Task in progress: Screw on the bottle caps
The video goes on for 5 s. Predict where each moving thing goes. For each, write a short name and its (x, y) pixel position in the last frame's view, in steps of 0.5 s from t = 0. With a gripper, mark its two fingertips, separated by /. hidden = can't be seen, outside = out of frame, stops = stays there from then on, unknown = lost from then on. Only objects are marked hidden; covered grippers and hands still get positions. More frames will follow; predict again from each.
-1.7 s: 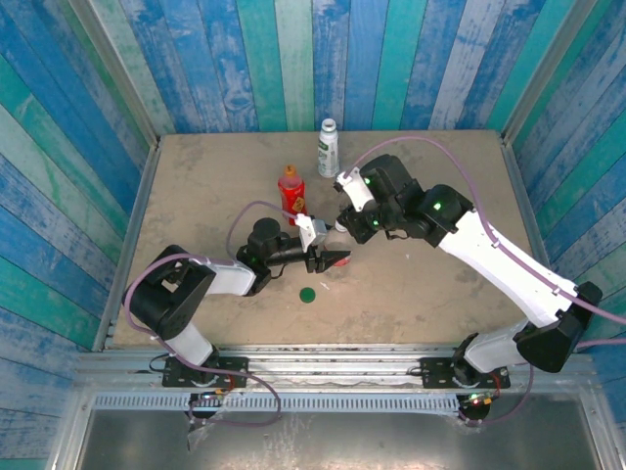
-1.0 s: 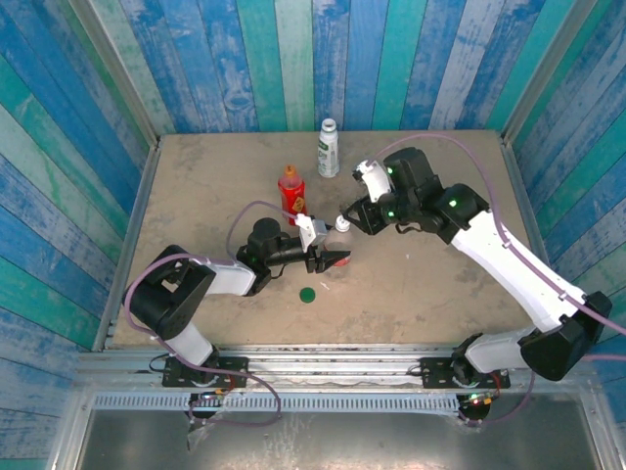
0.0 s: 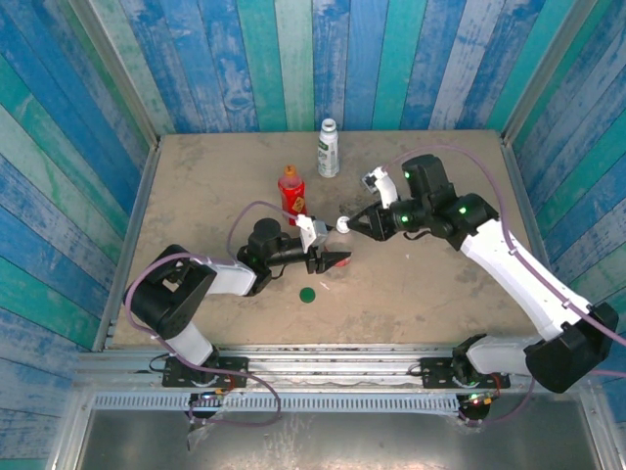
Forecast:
clear bottle with red label: (338, 245) (338, 245) (338, 245) (338, 245) (338, 245) (338, 245) (338, 246) (336, 249) (333, 255) (329, 260) (326, 262)
white bottle cap: (343, 224) (343, 224) (343, 223) (343, 223) (343, 223) (343, 224) (342, 225) (344, 233) (347, 247) hidden hidden
robot's left gripper: (343, 233)/(349, 254) (343, 233)/(349, 254) (344, 233)/(350, 255) (343, 232)/(350, 253) (343, 233)/(350, 255) (342, 232)/(349, 253) (341, 232)/(349, 254) (340, 233)/(348, 254) (338, 241)/(346, 266) (336, 244)/(343, 270) (335, 247)/(342, 273)
robot's right gripper: (348, 225)/(352, 223) (348, 219)/(356, 215) (347, 221)/(350, 220) (348, 224)/(355, 220) (348, 223)/(351, 222) (350, 230)/(357, 226) (343, 220)/(347, 218) (352, 236)/(359, 230) (367, 268)/(373, 239) (355, 269)/(352, 245) (350, 267)/(348, 250)

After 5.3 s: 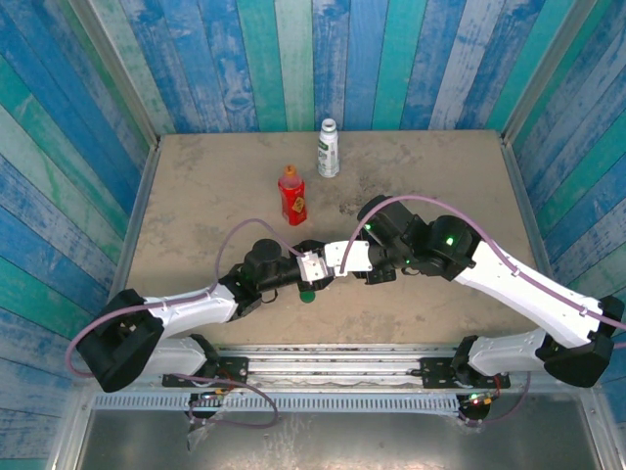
clear bottle with red label: (326, 262) (325, 262) (327, 256) (328, 257) (328, 258) (325, 260) (326, 259) (326, 256) (332, 257) (336, 260) (340, 250)
white bottle cap: hidden hidden hidden hidden hidden hidden (342, 251) (341, 248) (342, 247) (342, 246) (345, 232)
robot's left gripper: (335, 247)/(342, 273) (334, 246)/(341, 273) (331, 239)/(341, 264) (331, 236)/(342, 262) (332, 241)/(341, 267) (332, 243)/(341, 269) (331, 241)/(340, 267) (331, 243)/(340, 268) (342, 239)/(346, 267) (348, 246)/(347, 275) (344, 229)/(349, 255)
robot's right gripper: (349, 267)/(347, 252) (347, 268)/(345, 254) (344, 256)/(346, 246) (340, 254)/(354, 236) (352, 264)/(350, 241) (347, 263)/(344, 252) (344, 258)/(347, 247) (340, 251)/(355, 234) (346, 250)/(351, 225) (340, 257)/(339, 239) (338, 232)/(341, 221)

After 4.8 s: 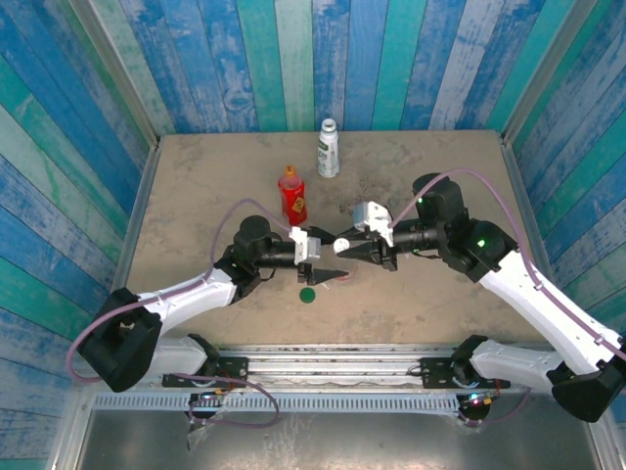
clear bottle with red label: (337, 261) (343, 237) (345, 237) (345, 262) (344, 262) (346, 248) (357, 234) (363, 226) (363, 227) (364, 229) (393, 198)
white bottle cap: (341, 246) (350, 216) (358, 217) (358, 247) (355, 246) (356, 227) (368, 211) (376, 202) (377, 204) (378, 207) hidden
robot's left gripper: (347, 244)/(347, 272) (344, 220)/(356, 242) (344, 217)/(354, 241) (354, 247)/(353, 274) (354, 249)/(352, 277) (352, 227)/(359, 251) (357, 218)/(371, 239) (359, 214)/(372, 236) (361, 217)/(373, 240) (358, 212)/(375, 245) (321, 213)/(343, 240)
robot's right gripper: (339, 251)/(339, 239) (350, 214)/(358, 208) (350, 226)/(368, 206) (347, 256)/(352, 232) (346, 255)/(347, 243) (346, 219)/(353, 210) (363, 200)/(373, 197) (368, 207)/(391, 192) (368, 207)/(387, 199) (370, 207)/(380, 203) (408, 168)/(419, 165)

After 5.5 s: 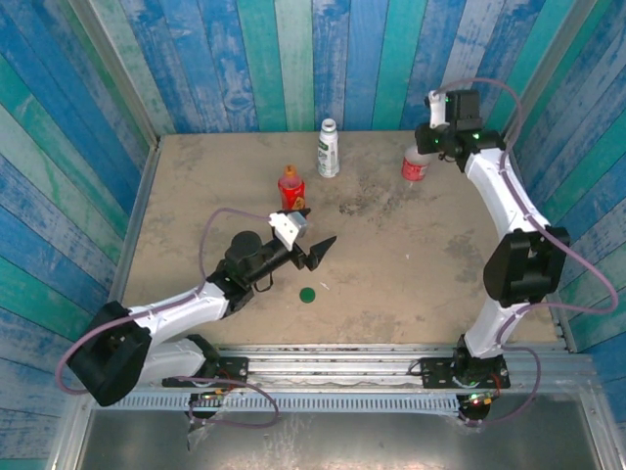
white bottle with green print: (329, 149) (329, 149) (329, 149) (329, 149) (329, 149) (328, 165) (327, 193) (326, 220) (323, 233) stops
robot's left gripper: (310, 211)/(334, 237) (305, 211)/(330, 236) (296, 208)/(323, 229) (282, 212)/(311, 229) (281, 213)/(310, 231) (281, 213)/(310, 231) (282, 218)/(310, 236) (290, 224)/(316, 245) (293, 233)/(317, 255) (292, 234)/(316, 257) (285, 235)/(310, 255)
robot's right gripper: (418, 134)/(428, 132) (411, 138)/(434, 133) (385, 123)/(416, 111) (325, 140)/(350, 128) (312, 132)/(334, 123) (317, 127)/(327, 123) (325, 147)/(336, 141) (323, 195)/(332, 186) (307, 221)/(314, 210) (303, 227)/(314, 209) (312, 232)/(329, 204)

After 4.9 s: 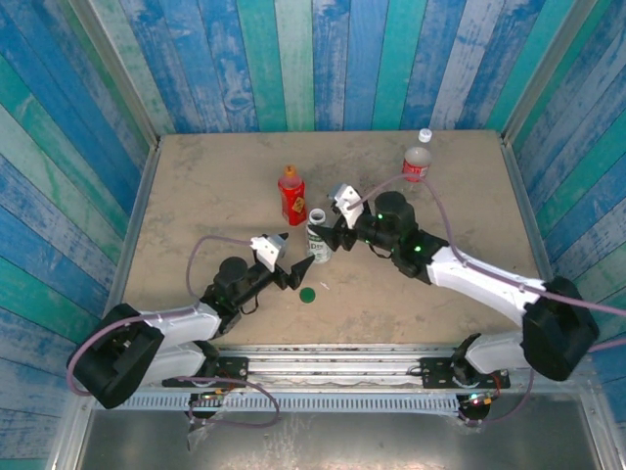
white bottle with green print: (319, 236) (319, 236) (319, 236) (319, 236) (319, 236) (319, 236) (319, 236) (319, 236) (319, 238) (318, 244) (323, 257)
green bottle cap: (307, 295) (307, 295) (307, 295) (305, 296) hidden hidden hidden hidden hidden (367, 273) hidden
robot's left gripper: (288, 236)/(312, 256) (270, 230)/(298, 245) (262, 230)/(291, 243) (261, 231)/(290, 243) (265, 232)/(294, 247) (289, 233)/(312, 255) (306, 220)/(327, 242) (313, 219)/(332, 239) (316, 222)/(329, 235) (316, 231)/(327, 244) (322, 243)/(332, 258)
robot's right gripper: (310, 227)/(328, 200) (310, 300)/(320, 270) (313, 315)/(322, 290) (302, 305)/(308, 289) (314, 299)/(320, 287) (356, 277)/(367, 269) (359, 273)/(374, 263) (358, 273)/(376, 262) (356, 268)/(375, 258) (364, 265)/(387, 255) (364, 273)/(385, 265)

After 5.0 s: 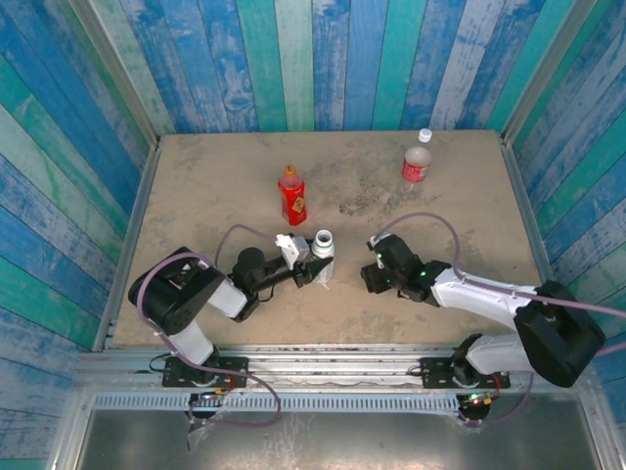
robot's right gripper: (364, 273)/(385, 265) (361, 273)/(377, 265) (361, 274)/(375, 268) (361, 273)/(374, 268) (355, 255)/(368, 249) (335, 239)/(348, 230) (322, 240)/(334, 230) (317, 243)/(328, 232) stops

